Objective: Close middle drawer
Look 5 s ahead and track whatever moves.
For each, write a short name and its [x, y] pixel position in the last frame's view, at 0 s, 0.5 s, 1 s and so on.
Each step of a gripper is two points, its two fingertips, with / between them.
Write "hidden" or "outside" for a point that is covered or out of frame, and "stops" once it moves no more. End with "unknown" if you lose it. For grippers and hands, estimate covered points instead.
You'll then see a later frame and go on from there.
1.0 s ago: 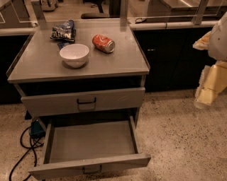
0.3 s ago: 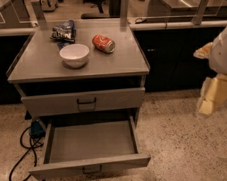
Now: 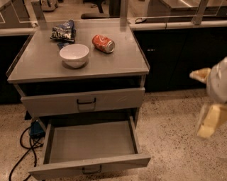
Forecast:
gray drawer with black handle: [90, 147] [90, 147] [90, 147] [90, 147] [90, 147] [90, 147] [90, 147] [92, 143] [91, 138] [91, 137] [91, 133]
robot gripper: [190, 75]/[201, 138] [180, 109]/[187, 170] [165, 134]/[172, 180] [148, 157]/[156, 180] [132, 179]/[139, 180] [121, 174]/[126, 180] [105, 165]/[108, 180] [99, 164]/[99, 180] [91, 162]/[90, 180] [95, 159]/[94, 180] [98, 152]/[98, 180]

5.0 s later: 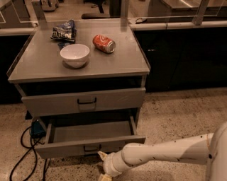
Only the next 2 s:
gray drawer with black handle: [91, 133] [92, 129] [91, 127] stops
robot gripper: [98, 152]/[98, 180] [97, 147]/[96, 180] [96, 145]/[96, 180] [100, 144]/[101, 178] [98, 145]/[101, 175]

